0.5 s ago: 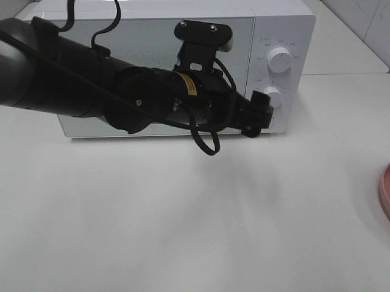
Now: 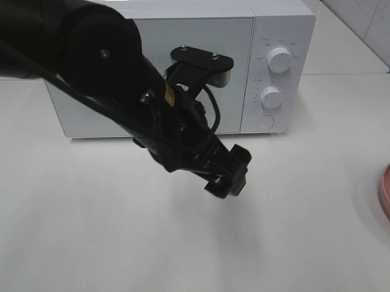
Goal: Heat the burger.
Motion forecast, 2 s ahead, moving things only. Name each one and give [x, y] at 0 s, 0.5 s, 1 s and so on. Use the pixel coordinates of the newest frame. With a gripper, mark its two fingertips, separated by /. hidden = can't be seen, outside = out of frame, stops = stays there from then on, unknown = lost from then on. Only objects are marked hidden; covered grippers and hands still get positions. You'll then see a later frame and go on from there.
black robot gripper: [232, 195]/[247, 179] [81, 157]/[133, 168] outside outside outside

